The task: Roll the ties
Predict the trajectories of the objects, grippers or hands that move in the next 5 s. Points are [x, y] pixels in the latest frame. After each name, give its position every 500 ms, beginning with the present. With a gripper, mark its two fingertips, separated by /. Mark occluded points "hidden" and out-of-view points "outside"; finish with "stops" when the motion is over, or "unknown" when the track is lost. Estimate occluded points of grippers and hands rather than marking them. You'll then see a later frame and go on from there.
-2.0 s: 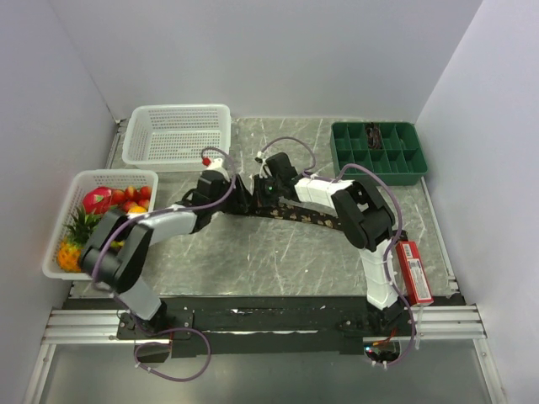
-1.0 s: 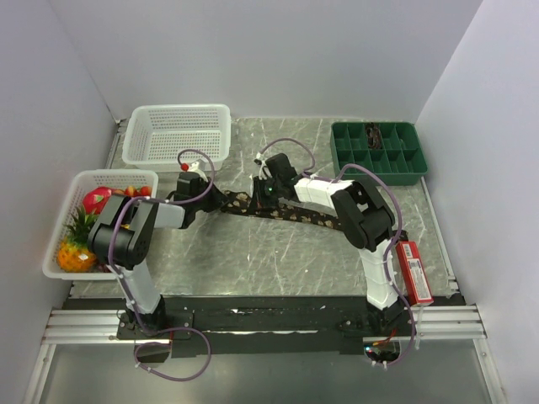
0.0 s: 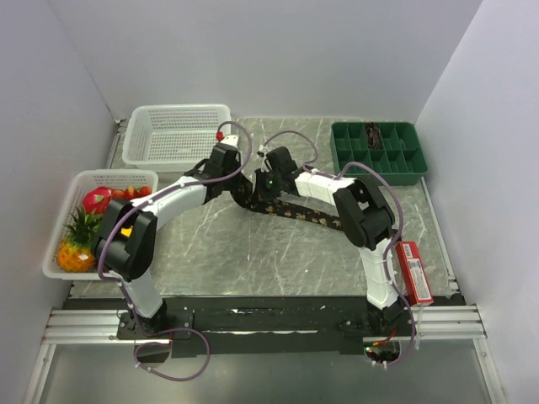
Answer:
dark floral patterned tie: [303, 215] [303, 215] [310, 215] [313, 216] [316, 217] [316, 217] [314, 216] [311, 215] [310, 215] stops
robot's left gripper: [237, 182]/[237, 182] [239, 183]/[239, 183] [251, 183]/[251, 183] [259, 189]/[261, 190] [266, 192]/[278, 196] [268, 202]/[276, 203] [266, 199]/[275, 201] [259, 189]/[270, 190] [241, 197]/[252, 194] [252, 200]/[253, 199] [247, 195]/[248, 195]
robot's right gripper: [253, 200]/[253, 200] [257, 201]/[257, 201] [275, 192]/[275, 192] [276, 194]/[276, 194] [286, 197]/[286, 197] [286, 193]/[286, 193] [275, 198]/[275, 198] stops

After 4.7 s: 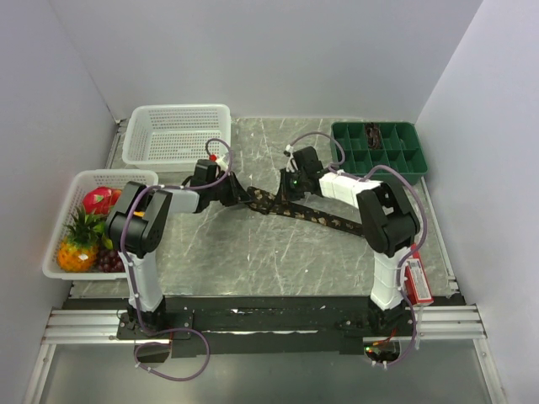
robot's left gripper: [251, 200]/[252, 200] [243, 185]/[244, 184] [246, 181]/[246, 181] [251, 186]/[252, 186] [256, 187]/[265, 190] [267, 196]/[276, 198] [272, 196]/[281, 198] [267, 196]/[278, 198] [237, 190]/[258, 188] [255, 197]/[266, 195] [260, 195]/[265, 194]
robot's right gripper: [276, 200]/[276, 200] [267, 196]/[267, 196] [257, 194]/[257, 194] [260, 195]/[260, 195] [285, 190]/[285, 190] [279, 185]/[279, 185] [278, 189]/[278, 189] [281, 201]/[281, 201] [281, 200]/[281, 200] [281, 200]/[281, 200] [281, 186]/[281, 186]

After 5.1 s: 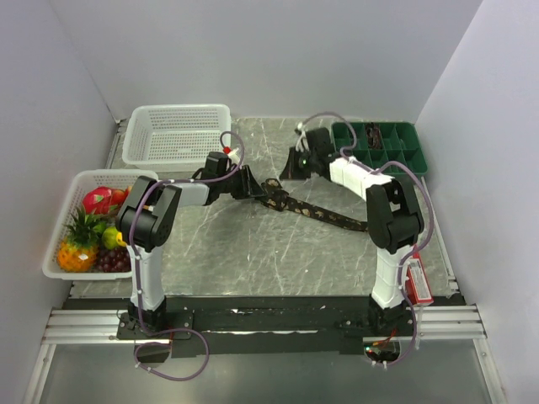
robot's right gripper: [281, 177]/[281, 177] [278, 167]/[278, 167] [270, 187]/[270, 187] [272, 186]/[272, 186] [275, 182]/[275, 182] [260, 214]/[260, 214] [265, 211]/[265, 211] [264, 208]/[264, 208] [263, 207]/[263, 207] [264, 203]/[264, 203] [291, 188]/[291, 188]

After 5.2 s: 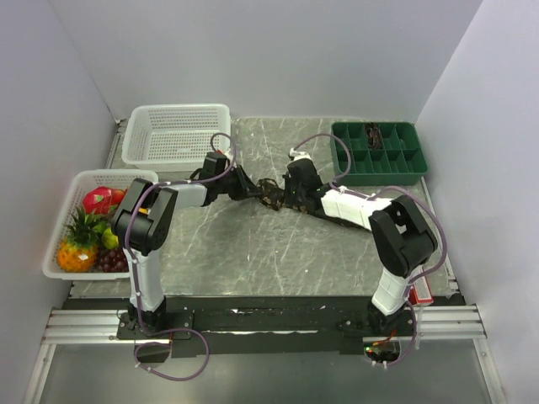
robot's left gripper: [259, 193]/[261, 193] [258, 192]/[260, 191] [257, 190]/[261, 187] [262, 186]/[269, 182] [270, 186]/[276, 183] [266, 189]/[274, 186] [243, 189]/[261, 182] [245, 187]/[262, 180] [249, 185]/[262, 180] [250, 188]/[262, 183] [254, 191]/[261, 188]
robot's right gripper: [287, 196]/[287, 196] [282, 198]/[282, 198] [278, 195]/[278, 195] [280, 193]/[280, 193] [282, 193]/[282, 193] [282, 197]/[282, 197] [281, 198]/[281, 198] [281, 198]/[281, 198] [272, 173]/[272, 173] [268, 186]/[268, 186] [267, 189]/[267, 189]

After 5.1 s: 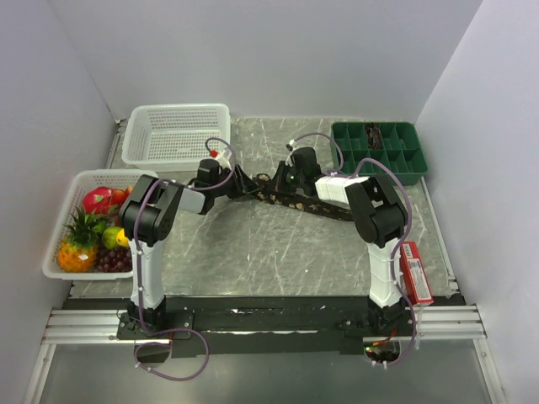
robot's left gripper: [255, 190]/[260, 188] [258, 188]/[258, 188] [257, 188]/[259, 187] [256, 189]/[261, 187] [260, 188]/[261, 187] [260, 187]/[261, 187] [259, 183]/[259, 183] [263, 181]/[264, 181] [269, 180]/[270, 180] [273, 176]/[273, 176] [279, 184]/[279, 184]
robot's right gripper: [267, 188]/[267, 188] [273, 180]/[273, 180] [273, 160]/[273, 160] [266, 177]/[266, 177] [265, 184]/[265, 184] [282, 168]/[282, 168] [273, 192]/[273, 192] [274, 197]/[274, 197] [271, 194]/[271, 194] [279, 189]/[279, 189] [304, 191]/[304, 191]

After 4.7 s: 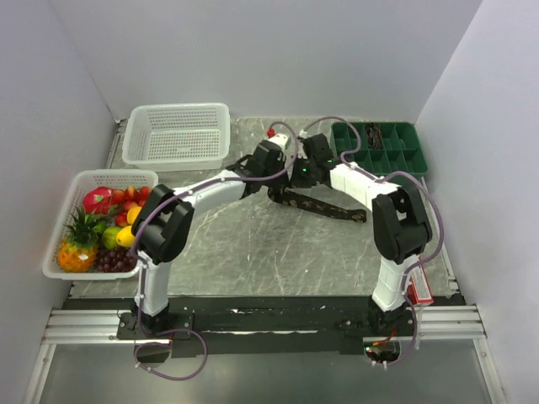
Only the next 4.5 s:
robot's left gripper: [280, 178]/[280, 179] [275, 183]/[276, 183] [267, 180]/[267, 180] [259, 175]/[260, 175] [266, 177]/[266, 177] [270, 180]/[270, 180] [270, 180]/[270, 180] [270, 185]/[277, 188] [273, 184]/[281, 187] [274, 185]/[284, 188]
robot's right gripper: [290, 186]/[290, 186] [299, 189]/[299, 189] [288, 197]/[288, 197] [289, 196]/[289, 196] [288, 196]/[288, 196] [283, 201]/[283, 201] [274, 196]/[274, 196] [271, 193]/[271, 193] [272, 194]/[272, 194] [285, 187]/[285, 187]

